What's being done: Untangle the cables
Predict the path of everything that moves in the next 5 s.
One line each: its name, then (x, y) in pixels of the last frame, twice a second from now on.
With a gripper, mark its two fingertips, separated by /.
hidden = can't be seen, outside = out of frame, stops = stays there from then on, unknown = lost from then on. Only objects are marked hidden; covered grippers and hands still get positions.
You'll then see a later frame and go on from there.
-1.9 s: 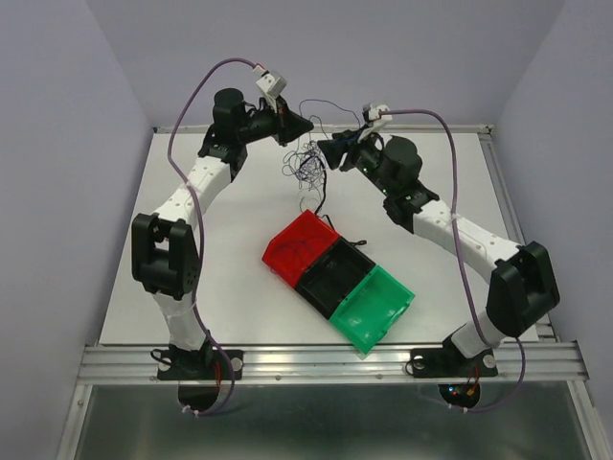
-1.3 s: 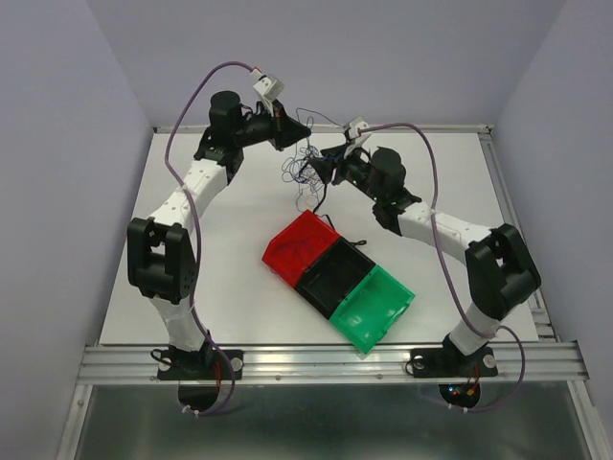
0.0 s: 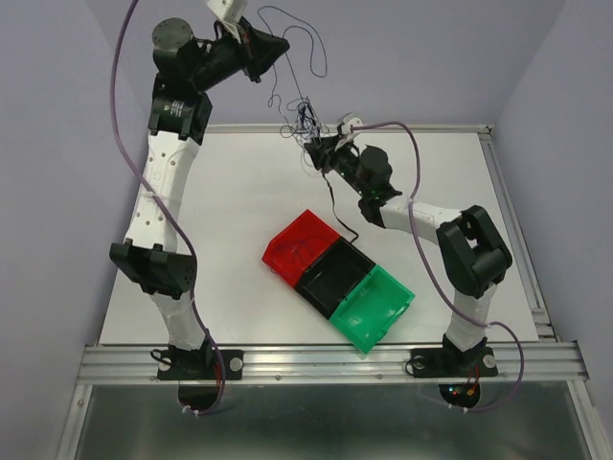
thin purple wire: (295, 65) (241, 58) (192, 40) (180, 64) (230, 130) (263, 160) (283, 191) (294, 206) (303, 217) (313, 218) (303, 221)
flat black cable: (328, 180) (342, 191) (370, 195) (378, 200) (385, 208) stops
tangle of thin blue-grey wires: (305, 126) (327, 166) (374, 186) (389, 192) (402, 199) stops
robot's left gripper: (287, 42)/(287, 42) outside outside (154, 23)/(154, 23) (213, 92)/(213, 92) (258, 132)/(258, 132) (287, 171)/(287, 171) (297, 193)/(297, 193) (304, 208)/(304, 208) (315, 214)/(315, 214) (295, 210)/(295, 210)
robot's right gripper: (307, 142)/(313, 138) (337, 173)/(337, 173) (403, 196)/(403, 196) (402, 190)/(423, 198) (393, 198)/(419, 205) (381, 151)/(406, 151) (368, 184)/(388, 183) (354, 192)/(371, 187) stops

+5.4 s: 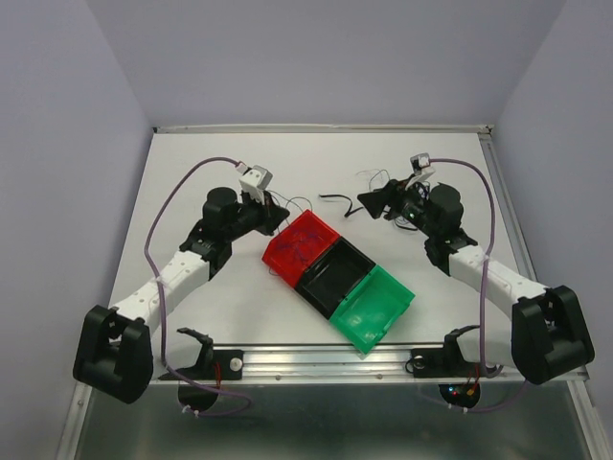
thin purple wire: (296, 222) (298, 231) (300, 239) (302, 245) stops
flat black cable: (385, 208) (385, 208) (385, 208) (385, 208) (385, 208) (385, 208) (385, 208) (385, 208) (376, 184) (367, 115) (372, 123)
tangle of thin blue-grey wires: (402, 199) (402, 199) (402, 199) (402, 199) (402, 199) (402, 199) (402, 199) (402, 199) (392, 198) (351, 193) (349, 205)
robot's left gripper: (288, 212)/(288, 212) (297, 235)/(297, 235) (291, 237)/(291, 237) (297, 244)/(297, 244) (289, 227)/(296, 236) (277, 211)/(290, 226) (277, 190)/(291, 203) (275, 189)/(289, 202) (273, 189)/(288, 202) (286, 160)/(303, 175) (331, 122)/(344, 145)
robot's right gripper: (357, 196)/(371, 191) (350, 204)/(362, 200) (340, 208)/(351, 204) (340, 207)/(352, 203) (342, 205)/(354, 200) (340, 207)/(352, 202) (336, 189)/(352, 188) (342, 198)/(342, 198) (342, 153)/(342, 153) (395, 18)/(395, 18) outside

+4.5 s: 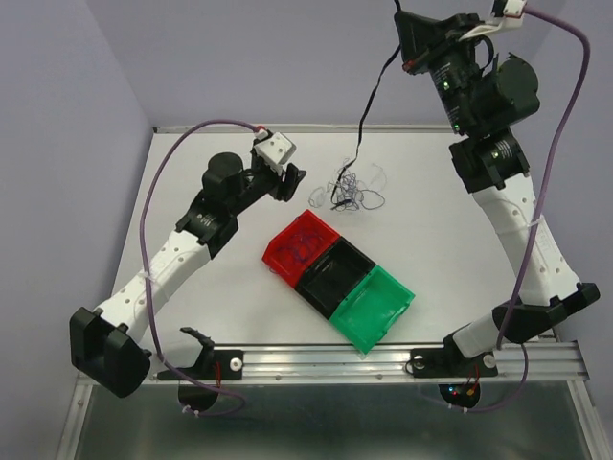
flat black cable: (366, 110) (372, 124) (373, 117) (390, 95) (453, 79) (474, 119) (420, 192) (386, 244) (384, 271) (383, 292) (383, 297)
tangle of thin blue-grey wires: (349, 193) (350, 206) (351, 205) (343, 197) (341, 207) (341, 213) stops
robot's left gripper: (289, 157)/(306, 172) (334, 118)/(348, 141) (379, 121)/(385, 141) (382, 164)/(383, 165) (380, 165)/(380, 165) (375, 157)/(375, 157) (335, 206)/(335, 206) (315, 245)/(315, 245) (337, 289)/(337, 289) (343, 295)/(343, 295) (352, 281)/(352, 281)
robot's right gripper: (398, 11)/(398, 11) outside outside outside outside (594, 14)/(594, 14) (464, 137)/(464, 137) (384, 203)/(384, 203) (391, 234)/(391, 234) (385, 266)/(385, 266) (377, 280)/(377, 280)

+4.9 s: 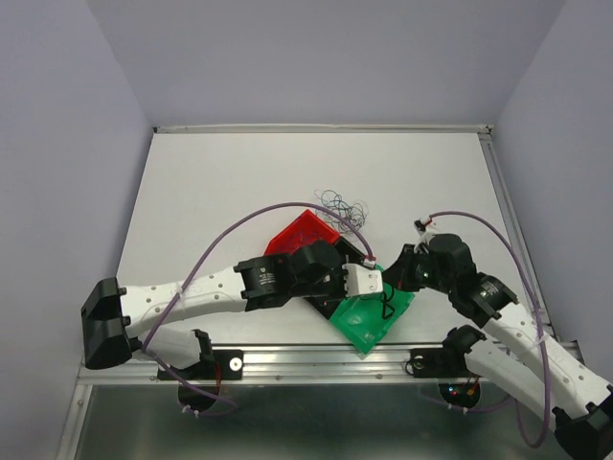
flat black cable: (384, 297) (380, 298) (377, 300) (377, 303) (377, 302) (375, 303) (374, 303) hidden hidden (373, 304) (372, 304)
robot's left gripper: (351, 283)/(351, 283) (349, 261)/(349, 261) (347, 252)/(347, 252) (336, 248)/(336, 248) (330, 247)/(330, 247) (337, 254)/(337, 254) (358, 305)/(358, 305) (367, 320)/(367, 320) (365, 316)/(365, 323) (360, 304)/(358, 325) (341, 295)/(339, 317)
robot's right gripper: (378, 276)/(378, 276) (382, 277)/(382, 277) (376, 287)/(376, 287) (379, 287)/(379, 287) (379, 288)/(386, 288) (365, 269)/(390, 268) (388, 254)/(412, 256) (409, 250)/(433, 253) (410, 250)/(435, 253) (402, 254)/(427, 256) (362, 266)/(387, 262)

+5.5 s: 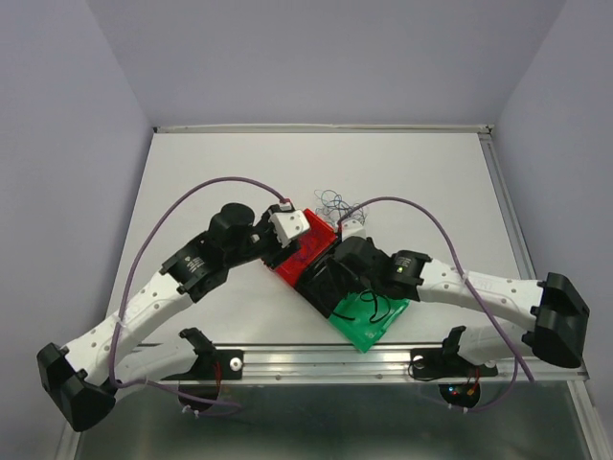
robot's left gripper: (289, 228)/(299, 247) (281, 221)/(293, 239) (283, 223)/(294, 241) (283, 223)/(294, 241) (293, 230)/(302, 246) (295, 235)/(303, 252) (290, 234)/(299, 251) (289, 234)/(298, 250) (289, 234)/(298, 250) (284, 227)/(294, 242) (270, 217)/(282, 231)
robot's right gripper: (337, 282)/(360, 270) (332, 279)/(351, 266) (332, 286)/(337, 282) (341, 265)/(341, 265) (361, 288)/(361, 288) (379, 291)/(379, 291) (384, 289)/(384, 289) (378, 280)/(384, 283) (376, 264)/(389, 270) (358, 231)/(379, 234) (351, 207)/(367, 209)

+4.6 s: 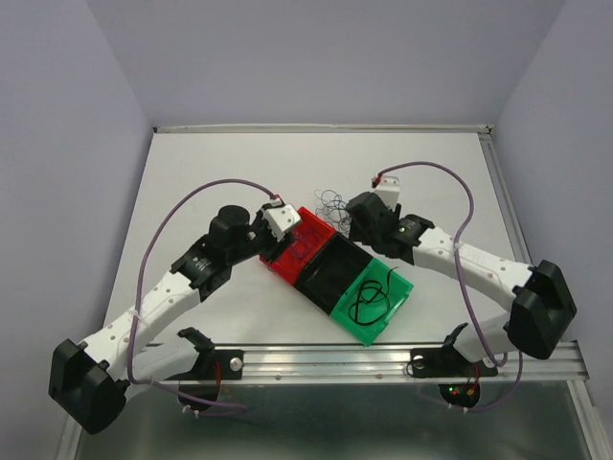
tangle of thin blue-grey wires: (341, 213) (341, 213) (345, 199) (355, 147) (357, 145) (349, 157) (347, 158) (356, 160) (365, 156) (377, 153) (394, 157)
robot's left gripper: (282, 225)/(293, 240) (270, 217)/(282, 231) (269, 215)/(282, 228) (294, 132)/(310, 148) (317, 130)/(328, 149) (322, 143)/(331, 161) (321, 157)/(329, 174) (325, 166)/(331, 184) (330, 172)/(335, 187) (312, 154)/(312, 154) (307, 155)/(314, 167)
robot's right gripper: (358, 229)/(379, 231) (351, 209)/(366, 210) (357, 195)/(357, 195) (382, 90)/(382, 90) (373, 101)/(373, 101) (360, 106)/(360, 106) (358, 107)/(358, 107) (378, 105)/(378, 105) (393, 99)/(393, 99) (431, 103)/(431, 103) (429, 99)/(429, 99)

